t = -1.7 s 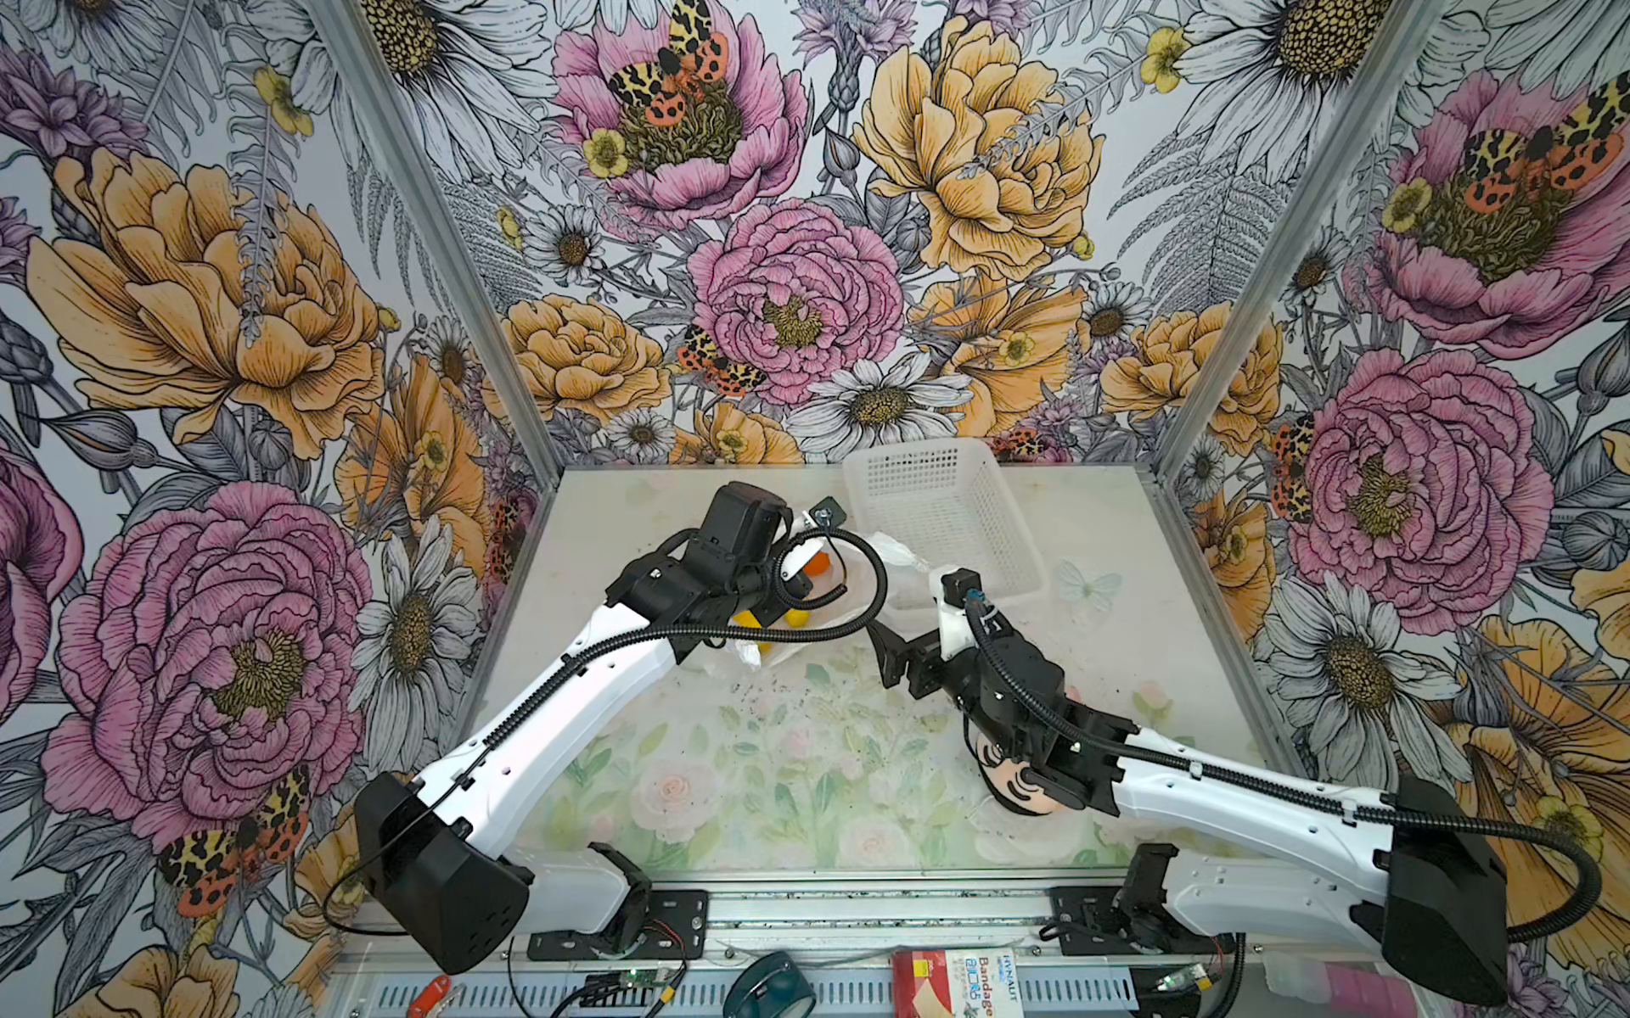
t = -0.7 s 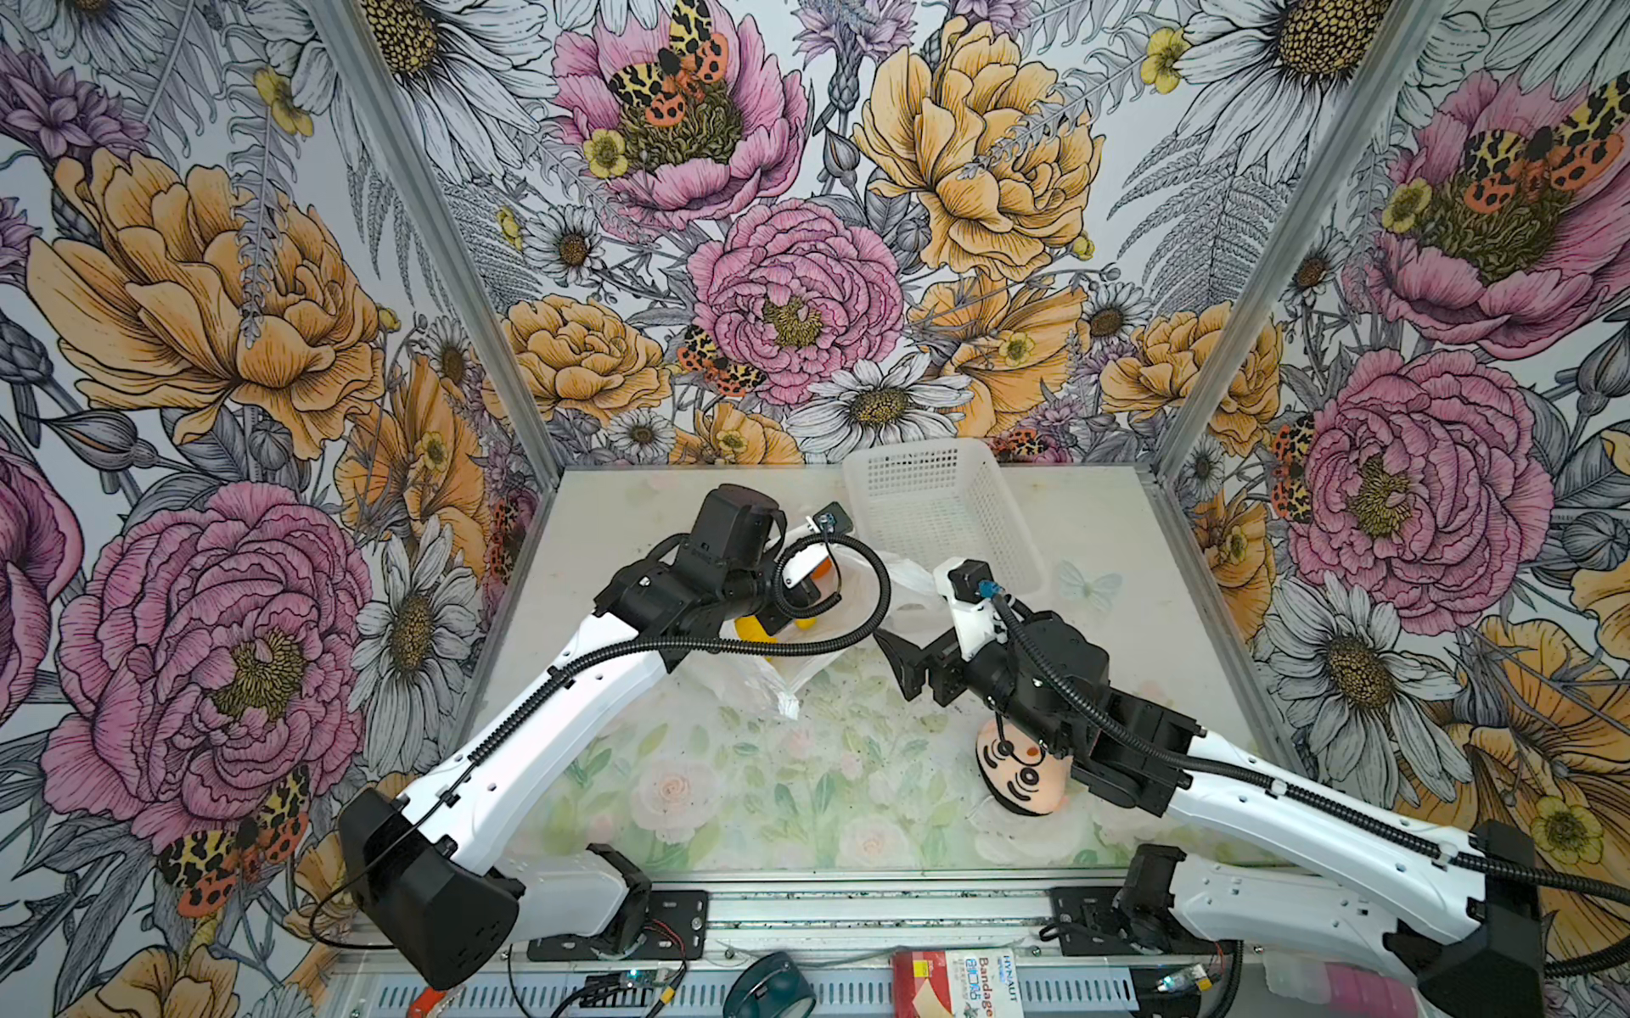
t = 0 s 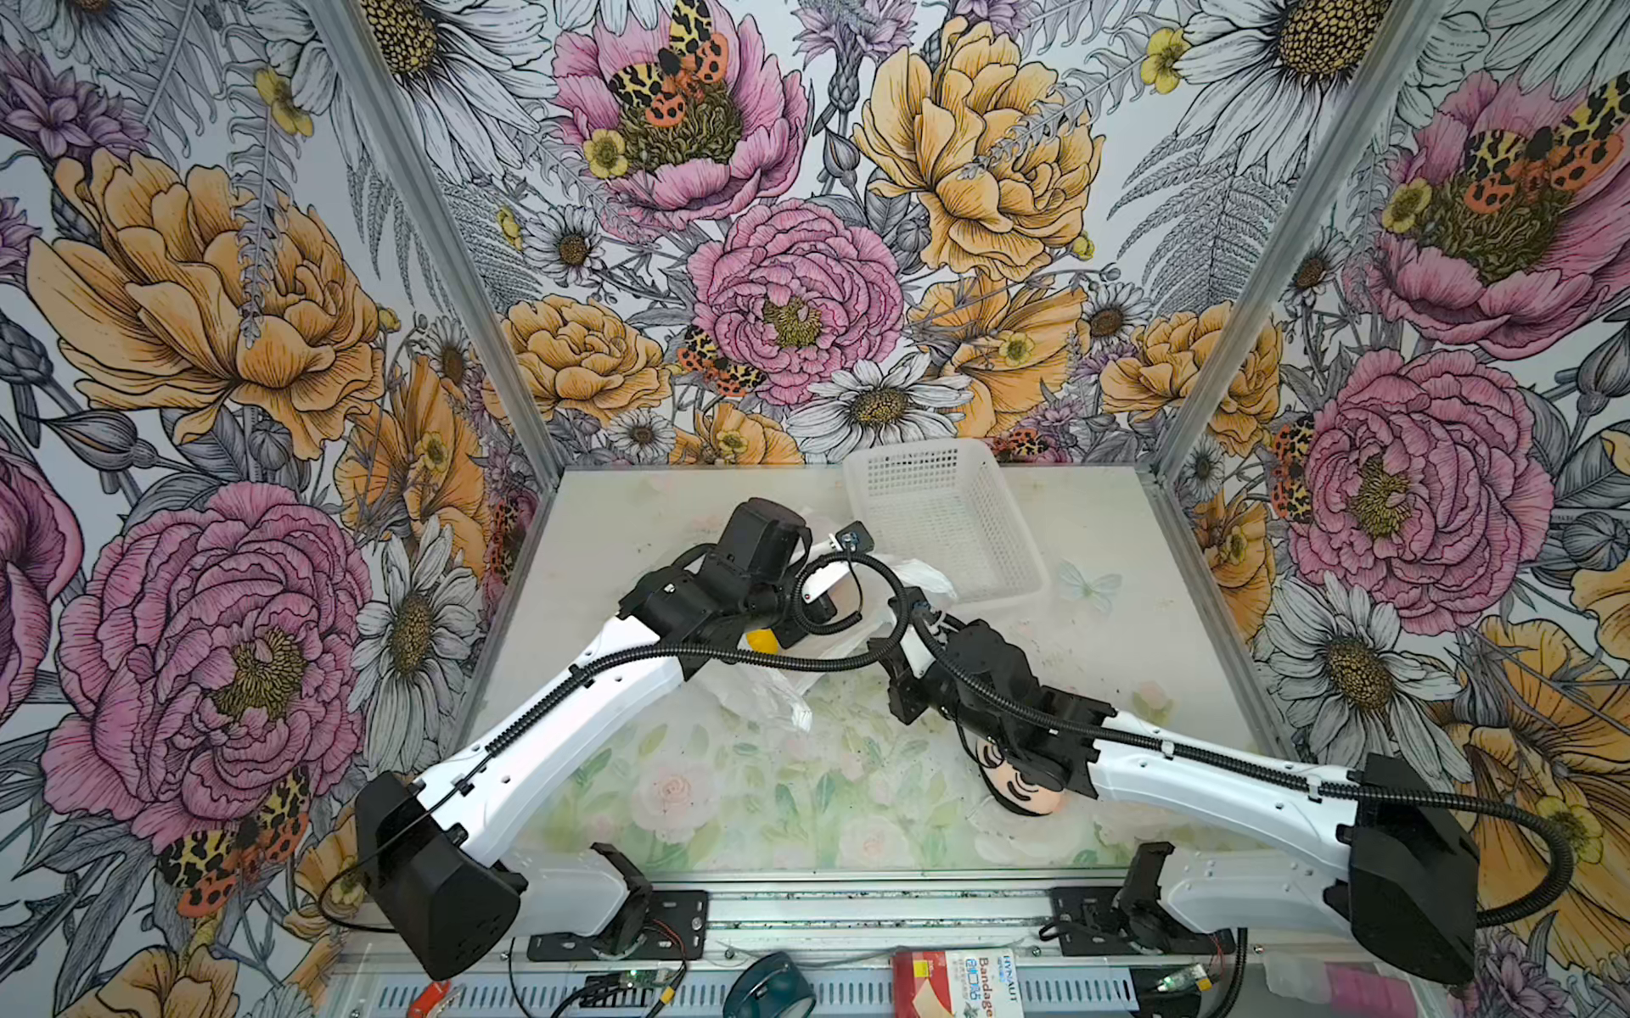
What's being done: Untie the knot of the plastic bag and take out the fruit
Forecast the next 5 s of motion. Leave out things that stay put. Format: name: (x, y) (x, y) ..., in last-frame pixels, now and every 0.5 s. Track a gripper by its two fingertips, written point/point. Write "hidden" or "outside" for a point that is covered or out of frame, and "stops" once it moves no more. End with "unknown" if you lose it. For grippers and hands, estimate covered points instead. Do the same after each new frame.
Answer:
white plastic bag: (790, 631) (791, 629) (793, 626) (795, 624) (795, 621) (795, 618) (795, 618) (792, 616) (773, 591) (757, 602) (751, 612)
yellow lemon: (759, 641) (761, 644) (762, 646) (764, 649) hidden hidden (759, 651) (758, 646) (811, 632) (782, 647) (735, 652)
red fruit: hidden hidden hidden hidden hidden hidden hidden hidden (786, 599) (755, 630) (743, 628)
orange-yellow mango: hidden hidden hidden hidden hidden hidden (809, 619) (807, 621) (805, 600) (782, 614) (775, 634)
small yellow fruit: hidden hidden hidden hidden hidden hidden hidden hidden (795, 550) (772, 578) (774, 595)
robot's left gripper: (824, 585)/(824, 585) (820, 585)/(823, 590) (809, 577)/(819, 593) (827, 600)/(827, 600) (839, 625)/(839, 625) (799, 582)/(821, 628) (754, 561)/(785, 607) (753, 570)/(753, 570) (727, 483)/(727, 483) (725, 475)/(725, 475) (756, 574)/(756, 574)
robot's right gripper: (870, 644)/(871, 643) (899, 632)/(900, 631) (891, 644)/(928, 618) (921, 630)/(985, 606) (951, 611)/(953, 611) (964, 608)/(966, 608) (969, 610)/(971, 610) (950, 619)/(984, 607) (925, 635)/(967, 611) (899, 654)/(937, 624) (812, 706)/(835, 669)

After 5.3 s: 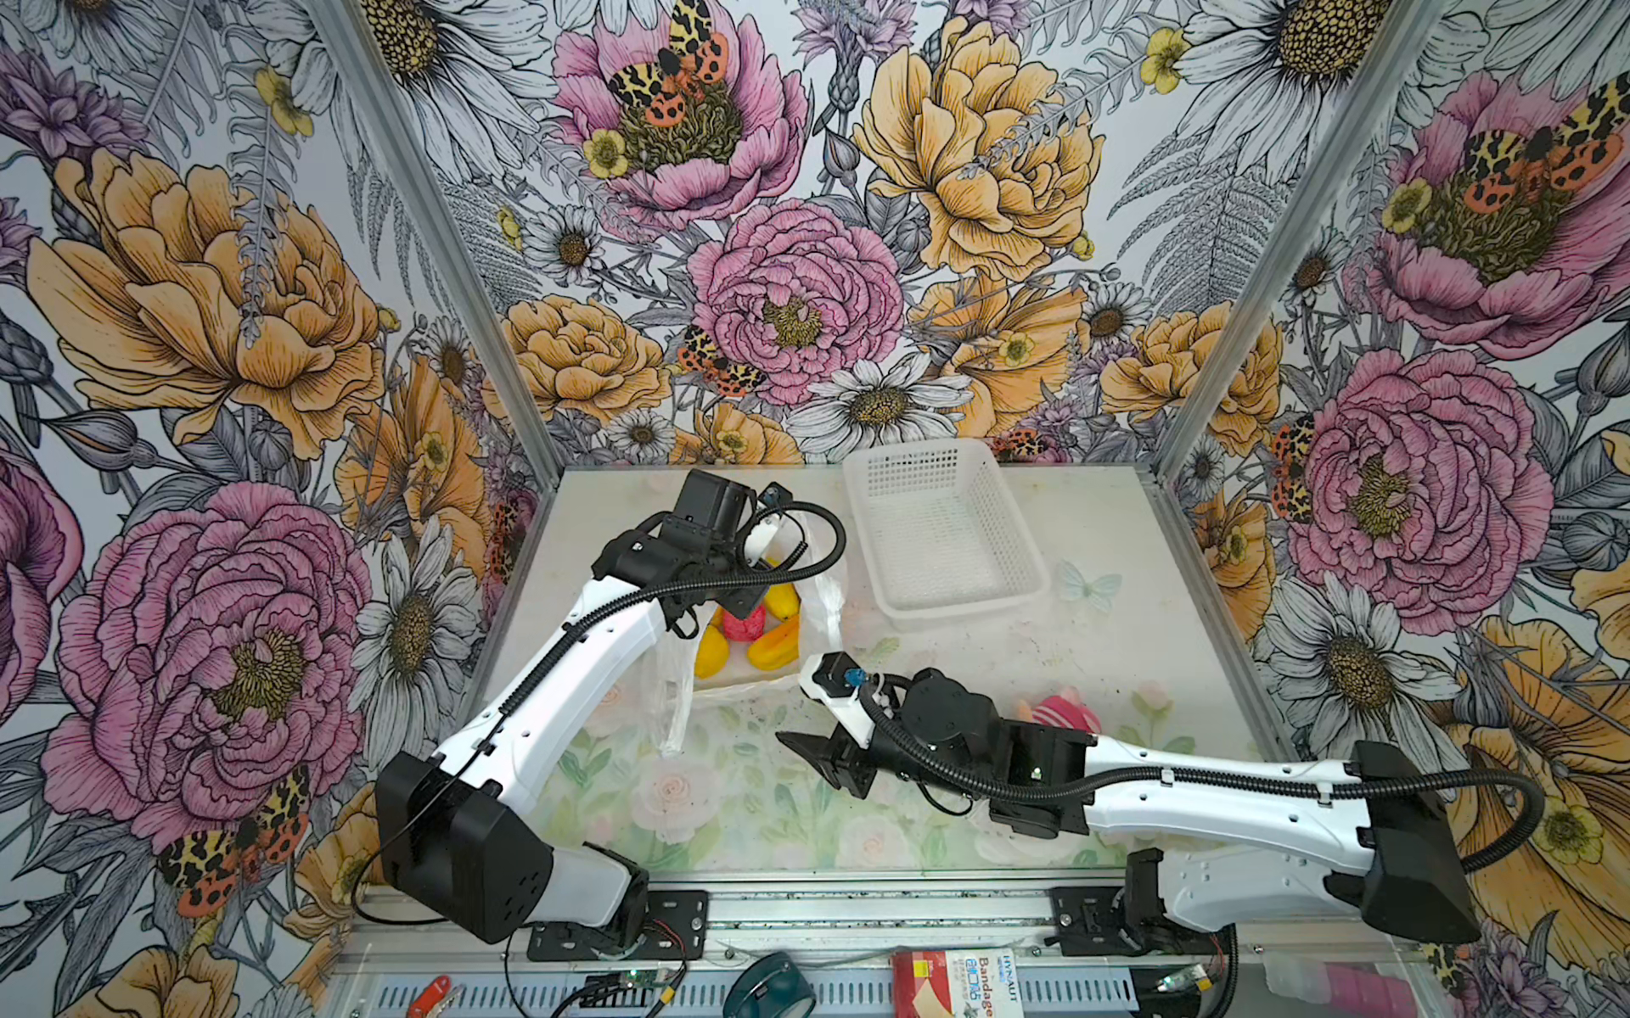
yellow lemon: (711, 652) (711, 652) (711, 649) (718, 646) (718, 644) (715, 641) (712, 639) (725, 656) (742, 667) (771, 660) (895, 643)
robot's right gripper: (778, 737)/(801, 694) (750, 683)/(776, 658) (753, 700)/(790, 668) (751, 720)/(787, 679) (712, 660)/(760, 625) (680, 657)/(730, 621) (677, 649)/(713, 624) (707, 662)/(736, 641) (726, 664)/(755, 643) (735, 669)/(764, 641) (883, 640)/(915, 615)

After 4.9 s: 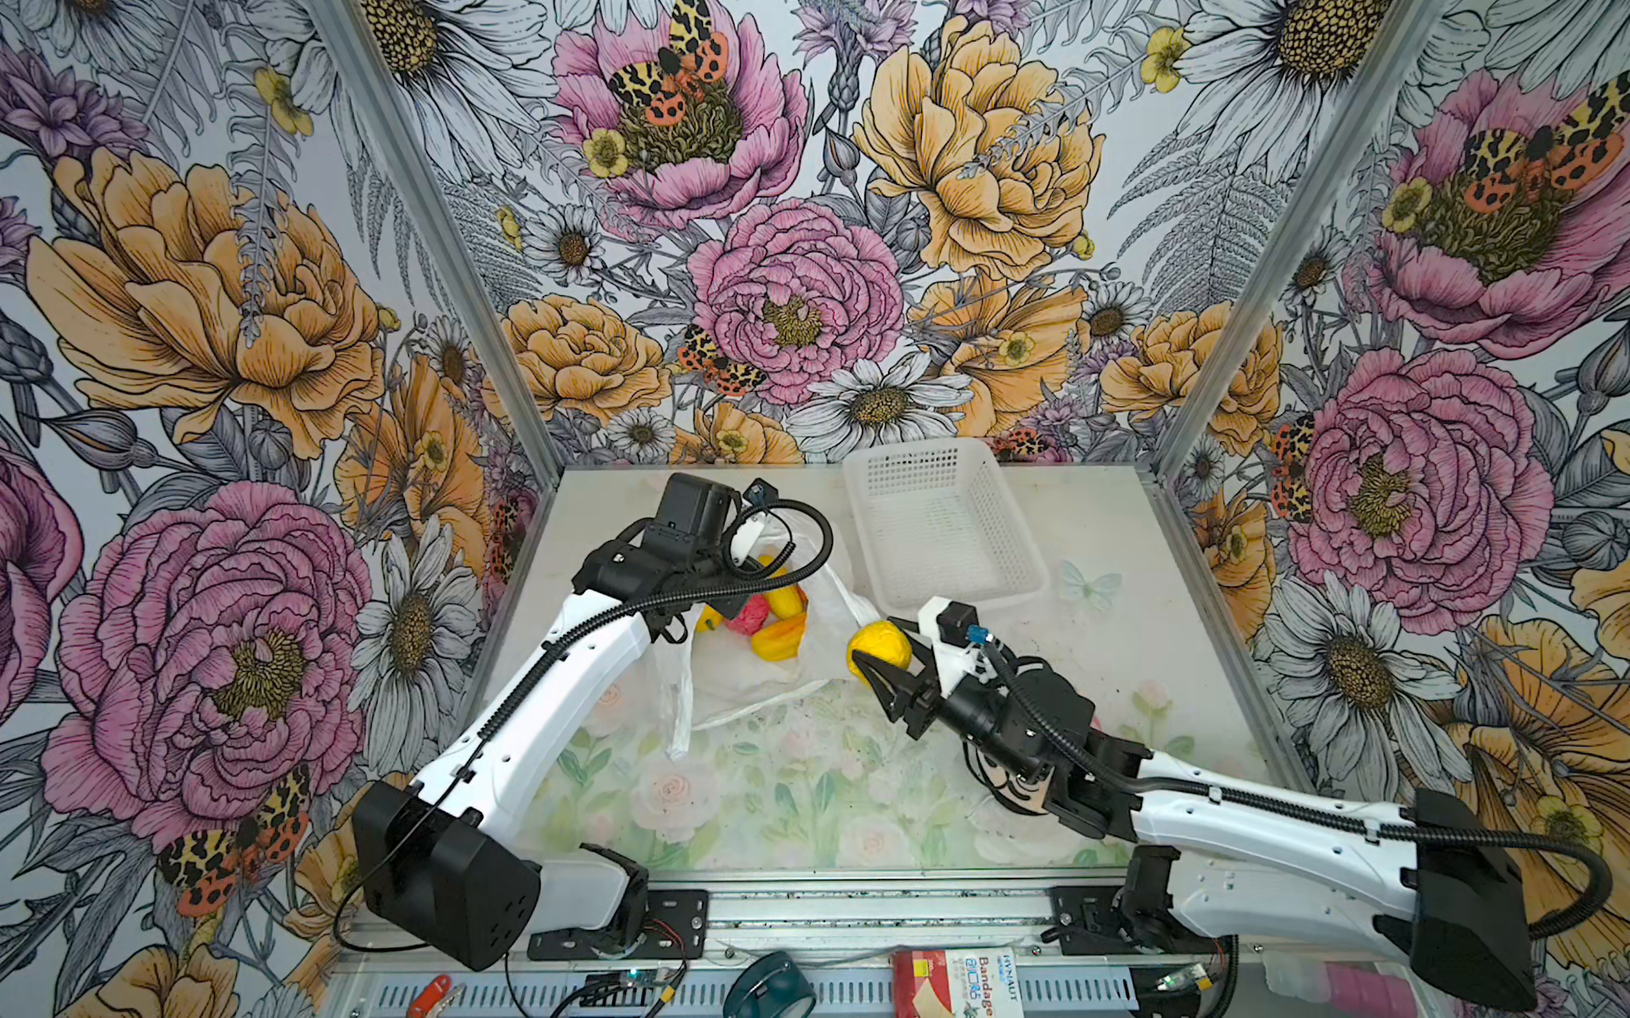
white plastic basket: (942, 527) (942, 527) (938, 520) (936, 519) (945, 536) (957, 553) stops
yellow lemon: (879, 649) (1001, 606) hidden hidden hidden (1003, 613) hidden hidden (1001, 625) stops
robot's right gripper: (856, 652)/(887, 623) (977, 598)/(1015, 594) (952, 612)/(988, 607) (994, 499)/(1032, 501) (975, 556)/(1010, 554) (990, 593)/(1026, 592) (987, 609)/(1022, 608) (994, 604)/(1031, 605) (1014, 594)/(1073, 599) (923, 649)/(961, 620) (800, 713)/(824, 674)

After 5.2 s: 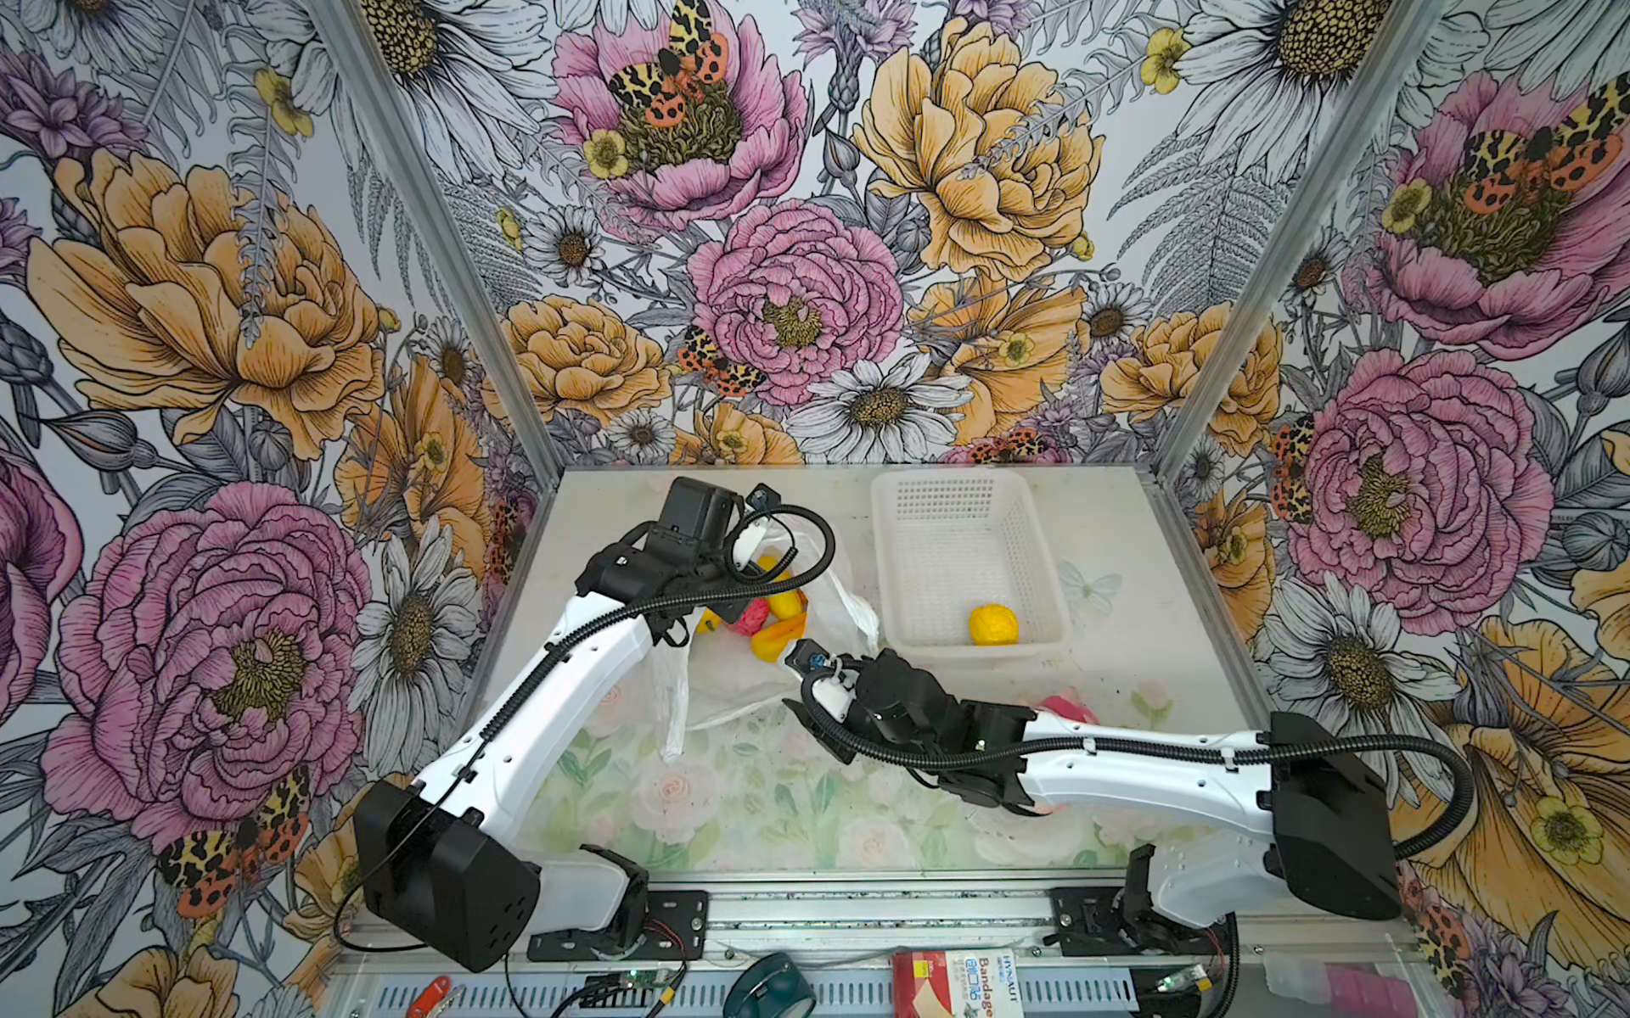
robot's right gripper: (785, 701)/(807, 669) (743, 682)/(765, 654) (734, 643)/(776, 602) (728, 639)/(768, 603) (747, 637)/(773, 614) (745, 626)/(769, 599) (736, 599)/(749, 568) (729, 572)/(735, 544) (724, 554)/(730, 528) stops

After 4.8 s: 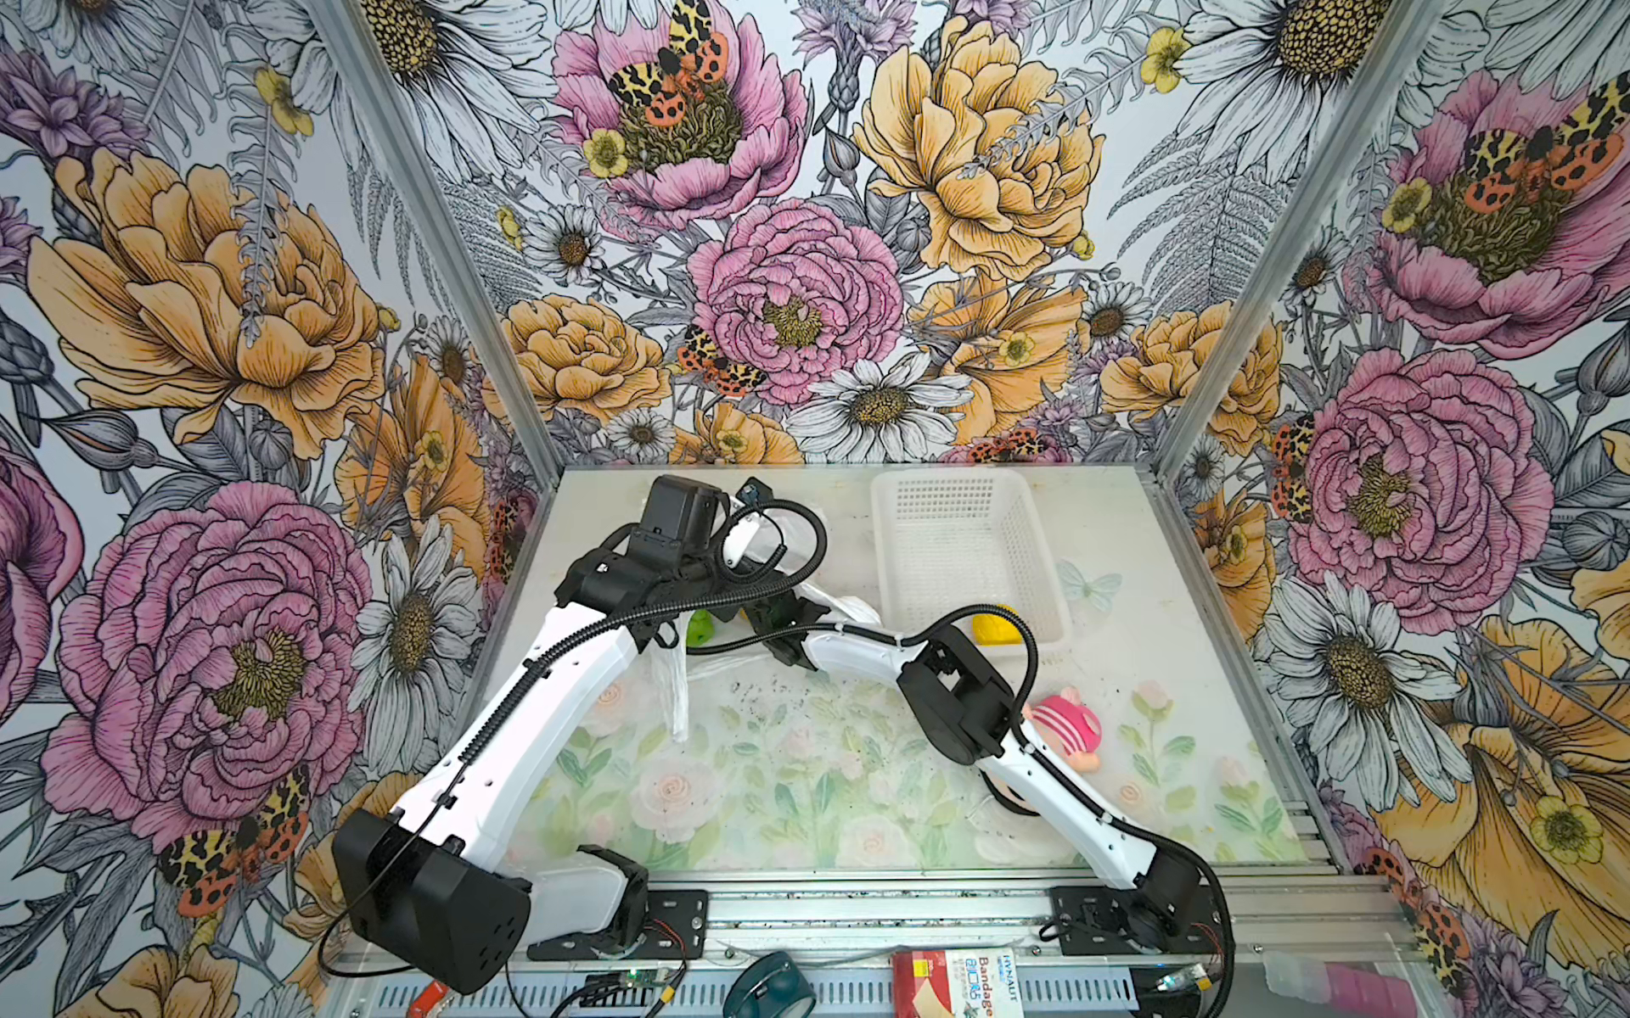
red fruit: hidden hidden (744, 669) (853, 671) (1010, 604) (1003, 570) (970, 575) (948, 593) stops
green fruit: (698, 626) (705, 649) stops
robot's right gripper: (726, 548)/(734, 523) (747, 590)/(756, 562) (746, 681)/(762, 649) (847, 691)/(881, 657) (1007, 613)/(1049, 601) (1003, 569)/(1042, 571) (958, 583)/(990, 584) (938, 600)/(968, 600) (941, 581)/(999, 585) (986, 546)/(1038, 564) (900, 639)/(932, 608)

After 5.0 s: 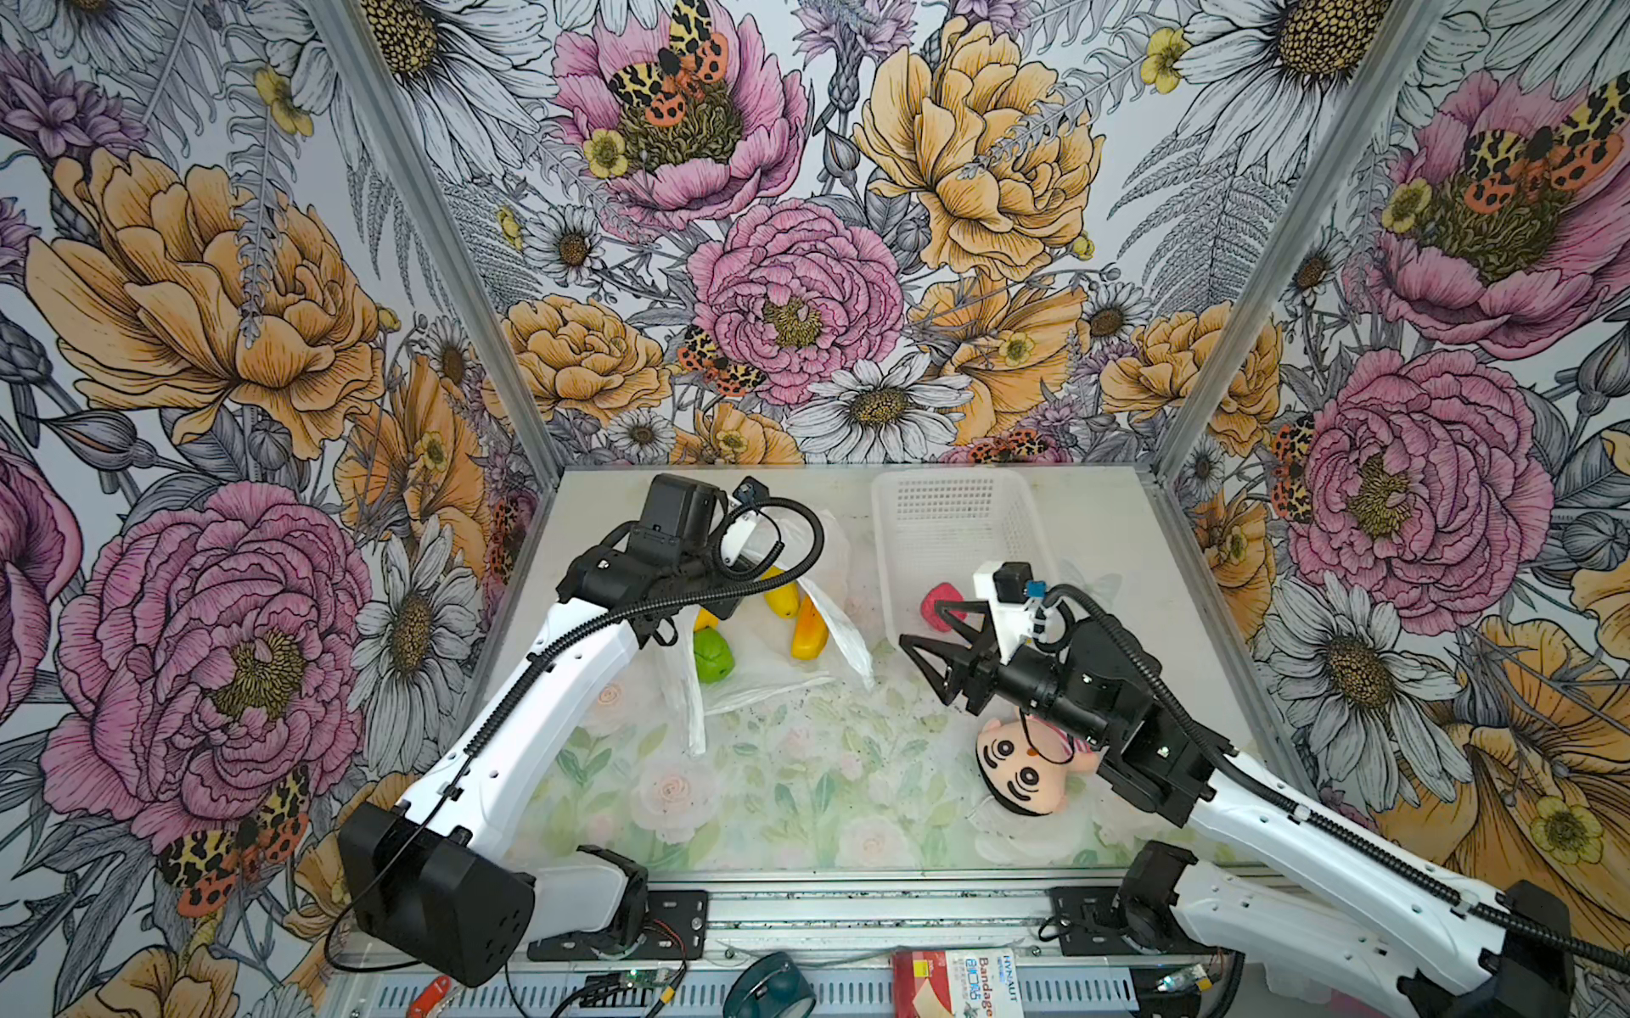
green fruit: (711, 657) (711, 657) (711, 657) hidden (713, 654) (734, 665) (779, 659) (861, 635) (973, 585) (988, 570) (963, 580)
robot's right gripper: (900, 638)/(933, 607) (793, 712)/(809, 679) (722, 704)/(747, 670) (678, 681)/(722, 635) (694, 669)/(722, 643) (721, 681)/(748, 654) (759, 675)/(787, 645) (820, 672)/(847, 640) (955, 587)/(991, 577) (972, 573)/(1007, 576) (948, 583)/(980, 587)

